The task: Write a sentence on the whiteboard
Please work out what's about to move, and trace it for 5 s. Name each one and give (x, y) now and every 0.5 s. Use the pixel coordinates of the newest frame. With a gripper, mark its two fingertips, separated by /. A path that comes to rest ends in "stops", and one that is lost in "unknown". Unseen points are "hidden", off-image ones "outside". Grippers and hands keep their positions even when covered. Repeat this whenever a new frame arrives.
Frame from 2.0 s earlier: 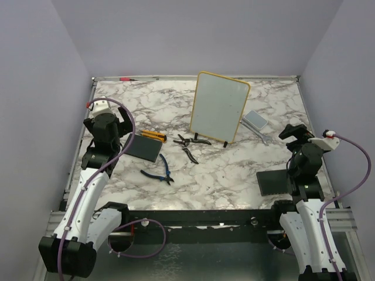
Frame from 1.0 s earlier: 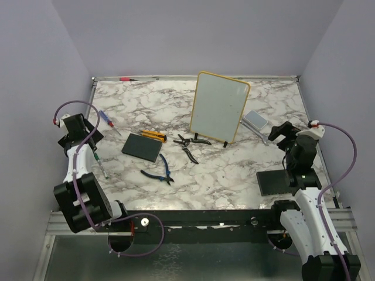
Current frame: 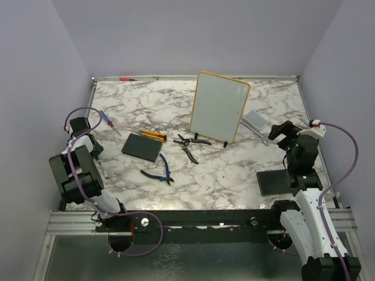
white marker pen: (101, 166) (104, 165) (117, 150) (156, 134) (167, 134) (168, 136) (169, 136) (178, 138) (198, 144) (209, 160) (213, 168)
green marker cap: (96, 156) (96, 157) (111, 141) (153, 123) (164, 123) (165, 125) (165, 124) (166, 124) hidden hidden hidden
robot's left gripper: (92, 157)/(97, 153) (94, 154)/(95, 154) (105, 133)/(106, 132) (157, 112)/(158, 111) (163, 118)/(164, 118) (165, 120)/(165, 119) (164, 119)/(165, 118) (159, 121)/(169, 114) (164, 111)/(180, 117) (184, 140)/(194, 158) (193, 164)/(197, 176)
robot's right gripper: (275, 125)/(293, 135) (275, 125)/(292, 135) (260, 127)/(276, 131) (230, 138)/(241, 135) (175, 148)/(186, 144) (163, 140)/(170, 138) (164, 139)/(171, 138) (172, 138)/(172, 138) (195, 138)/(196, 138) (203, 166)/(203, 165) (207, 171)/(207, 171)

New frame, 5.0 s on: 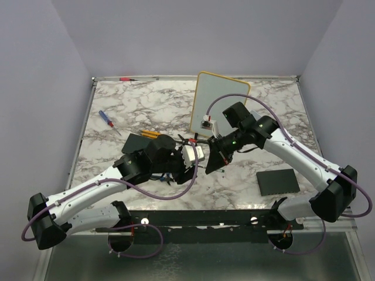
white marker pen: (213, 168) (214, 168) (207, 160) (206, 159) (207, 160) (208, 160) stops
robot's left gripper: (193, 164)/(197, 176) (194, 177)/(194, 178) (196, 169)/(197, 171) (196, 165)/(197, 167) (198, 169)/(199, 170) (198, 170)/(199, 171) (199, 171)/(199, 172) (197, 167)/(200, 175) (197, 166)/(200, 174) (199, 167)/(200, 172) (201, 170)/(201, 171)
robot's right gripper: (207, 171)/(207, 171) (209, 175)/(209, 175) (206, 156)/(214, 149) (208, 156)/(212, 150) (207, 157)/(209, 153) (209, 161)/(210, 158) stops

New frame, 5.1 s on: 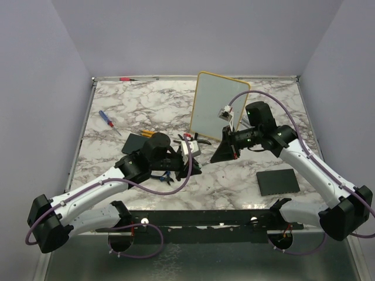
white marker pen: (211, 162) (213, 156) (225, 141) (236, 128) (240, 126) (240, 128) (240, 128) (242, 127) (239, 122) (231, 112) (231, 110)
green marker cap: (200, 166) (193, 163) hidden hidden hidden hidden hidden (195, 183) stops
robot's left gripper: (201, 169)/(201, 170) (195, 167)/(196, 168) (191, 162)/(192, 163) (188, 170)/(189, 170) (187, 178)/(188, 178) (186, 177)/(192, 179) (186, 163)/(199, 168) (173, 125)/(190, 129) (181, 97)/(194, 102) (190, 100)/(200, 104) (181, 118)/(194, 122)
robot's right gripper: (211, 160)/(211, 160) (216, 153)/(216, 152) (227, 138)/(228, 138) (242, 127)/(242, 127) (243, 127)/(244, 127) (242, 129)/(243, 129) (243, 129)/(244, 129) (245, 130)/(246, 130) (242, 121)/(242, 121) (232, 110)/(232, 110) (234, 111)/(235, 111)

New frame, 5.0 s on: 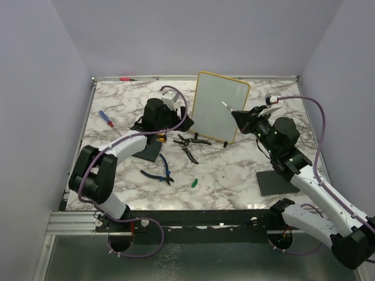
white marker pen: (231, 110) (232, 111) (234, 112) (234, 113) (234, 114) (235, 115) (235, 117) (236, 117) (238, 117) (236, 119) (227, 115)
yellow-framed whiteboard: (220, 108) (220, 108) (220, 108) (220, 108) (220, 108) (220, 108) (222, 111) (225, 114) stops
black-handled wire stripper pliers: (192, 148) (192, 148) (192, 148) (192, 148) (192, 148) (193, 149) (195, 152) (196, 156) stops
robot's left gripper: (181, 118)/(193, 122) (191, 128)/(200, 130) (193, 135)/(200, 136) (193, 135)/(199, 137) (195, 135)/(200, 136) (197, 137)/(198, 137) (200, 142)/(202, 142) (203, 146)/(207, 147) (200, 142)/(213, 145) (184, 116)/(197, 120) (194, 110)/(201, 116)
robot's right gripper: (234, 111)/(235, 111) (236, 113)/(237, 112) (237, 114)/(238, 114) (238, 115)/(238, 114) (237, 115)/(238, 115) (237, 115)/(238, 115) (238, 117)/(239, 117) (239, 118)/(240, 118) (242, 119)/(243, 119) (238, 120)/(239, 120) (230, 115)/(231, 115)

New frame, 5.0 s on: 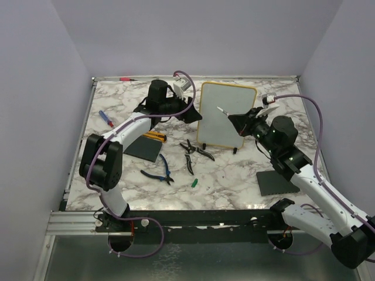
white marker pen: (227, 115) (222, 111) (219, 108) (218, 101) (217, 98) (217, 103) (219, 105) (218, 105) (217, 105) (220, 102) (221, 98)
robot's left gripper: (194, 110)/(201, 116) (201, 111)/(203, 113) stops
robot's right gripper: (230, 115)/(231, 115) (224, 111)/(224, 111) (222, 108)/(223, 108) (221, 102)/(221, 101) (220, 97)/(221, 97) (220, 101)/(221, 100) (222, 106)/(223, 105) (221, 105)/(222, 104) (220, 105)/(221, 105) (223, 103)/(224, 103) (224, 99)/(225, 98)

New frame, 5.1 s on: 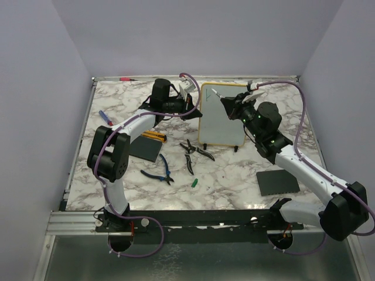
white marker pen: (221, 97) (220, 101) (222, 103) (224, 105) (223, 105) (221, 106) (222, 107) (223, 105) (224, 104) (225, 107) (227, 109)
robot's right gripper: (223, 98)/(224, 98) (224, 102)/(225, 102) (224, 110)/(224, 110) (227, 106)/(228, 106) (227, 103)/(228, 103) (224, 105)/(225, 105) (225, 107)/(226, 106) (226, 104)/(227, 104) (227, 103)/(228, 103) (227, 108)/(228, 107) (231, 109)/(232, 108)

